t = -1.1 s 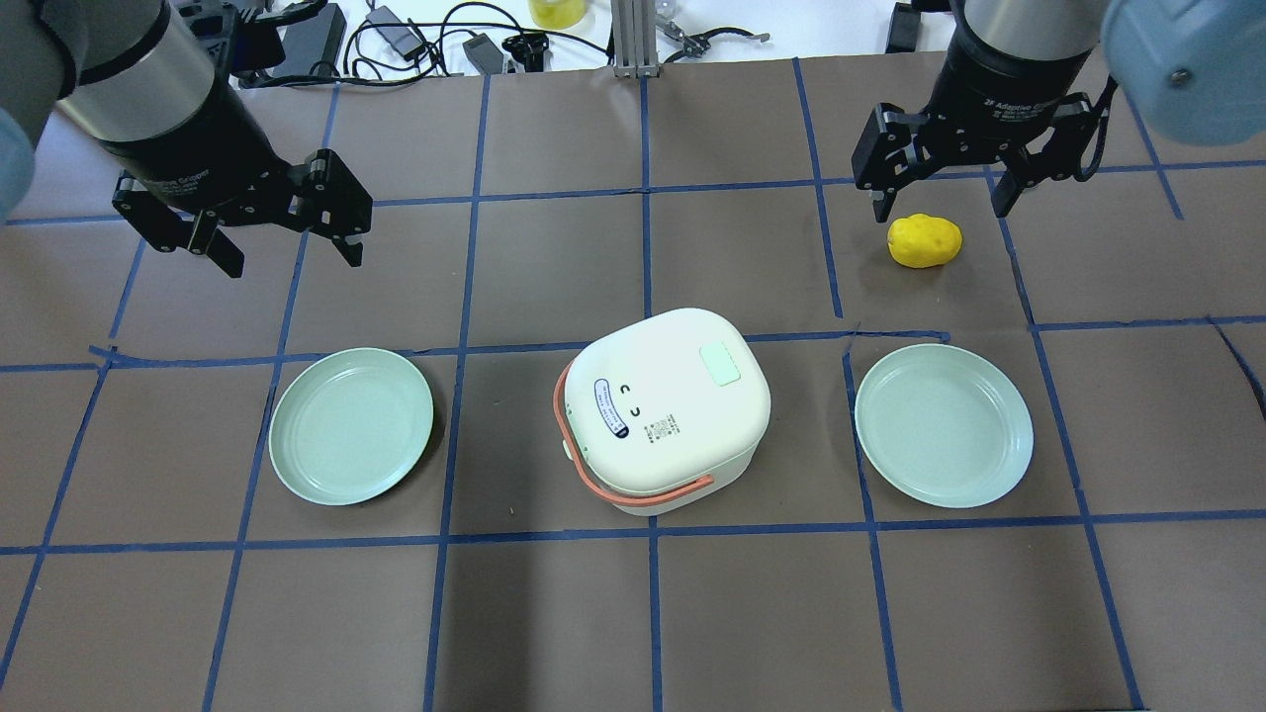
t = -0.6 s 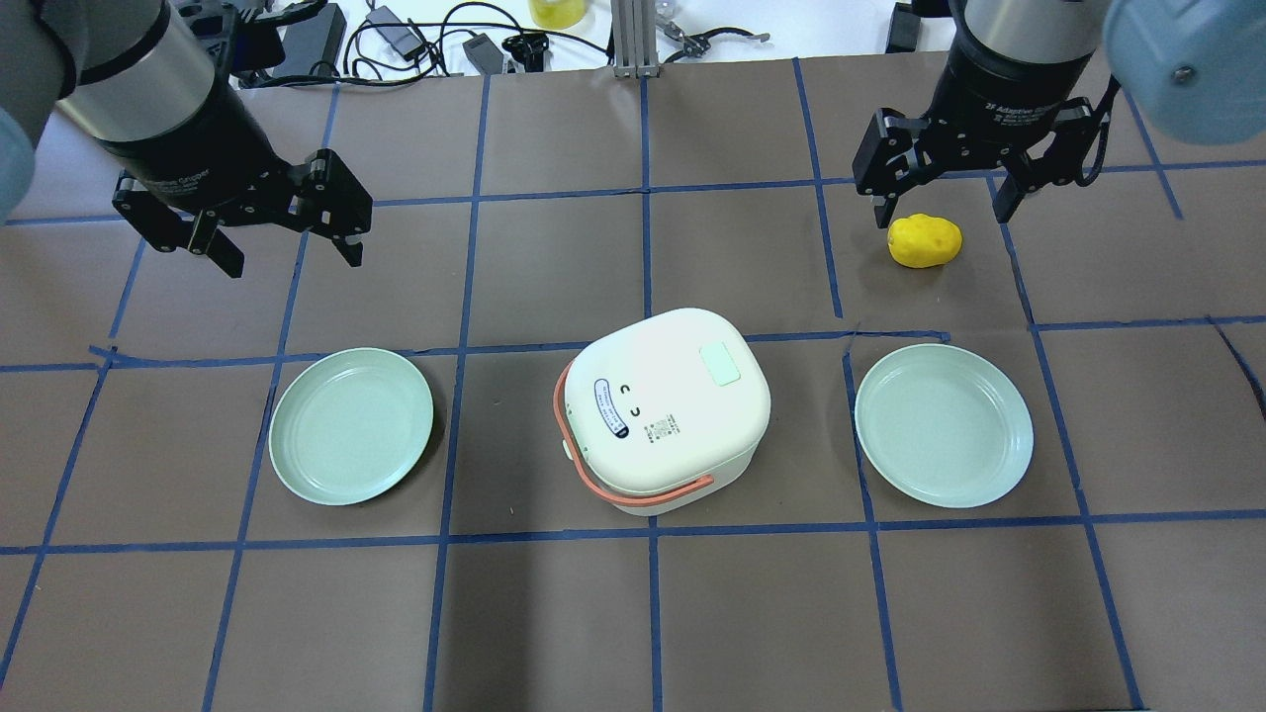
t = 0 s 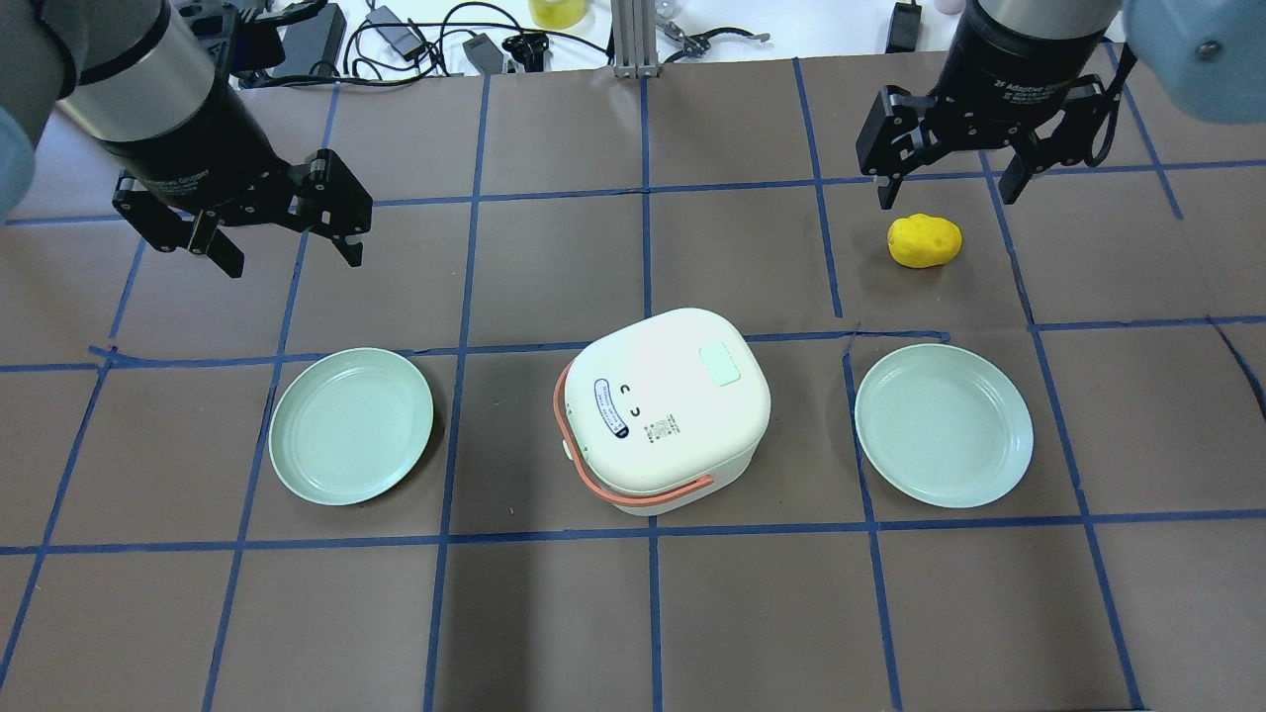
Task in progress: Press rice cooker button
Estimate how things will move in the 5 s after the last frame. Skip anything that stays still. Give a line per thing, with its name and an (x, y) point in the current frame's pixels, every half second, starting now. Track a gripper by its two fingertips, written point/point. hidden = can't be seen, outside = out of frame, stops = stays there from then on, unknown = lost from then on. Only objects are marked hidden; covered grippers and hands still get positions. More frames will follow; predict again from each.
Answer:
robot's right gripper: (889, 200)/(1001, 195) (892, 198)/(1005, 192) (880, 208)/(992, 203) (820, 240)/(923, 233) (778, 278)/(818, 277) (769, 315)/(769, 315) (753, 340)/(753, 340) (738, 349)/(738, 349) (732, 352)/(732, 352) stops

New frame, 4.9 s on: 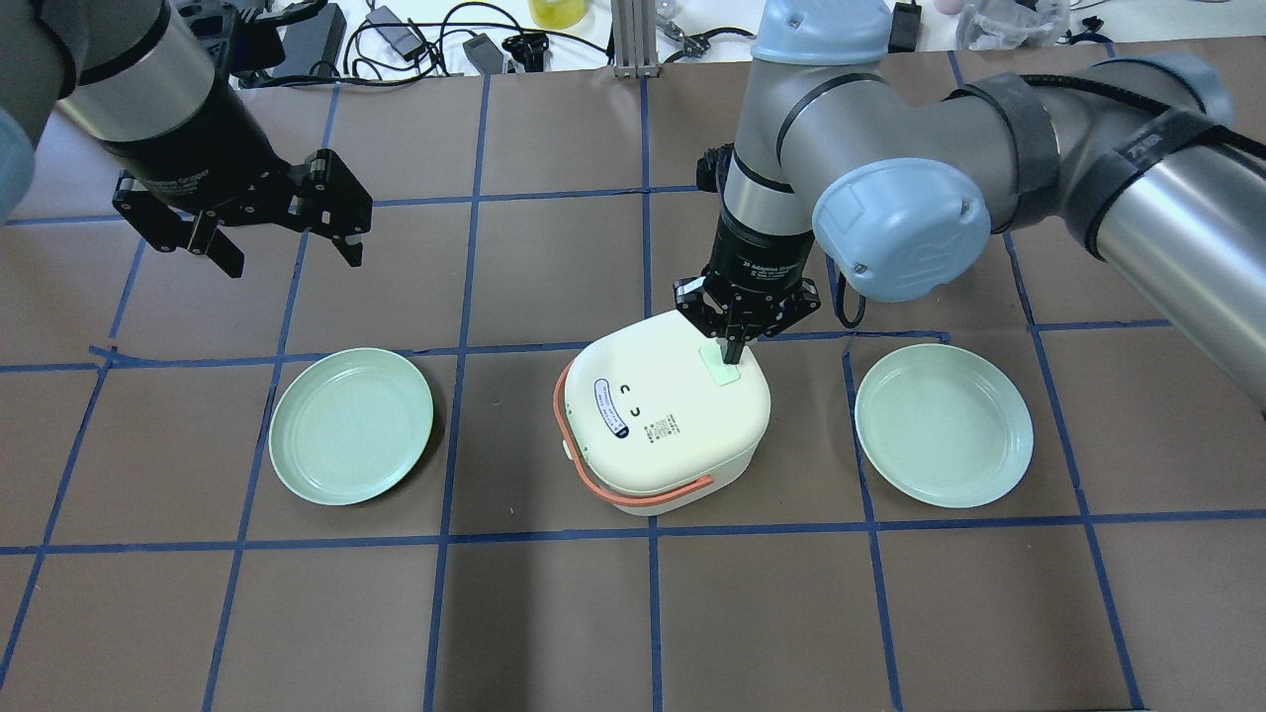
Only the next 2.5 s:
robot's right gripper: (731, 357)/(731, 357) (730, 347)/(730, 347) (709, 308)/(724, 310) (693, 220)/(779, 236) (765, 191)/(868, 195) (855, 171)/(959, 165)

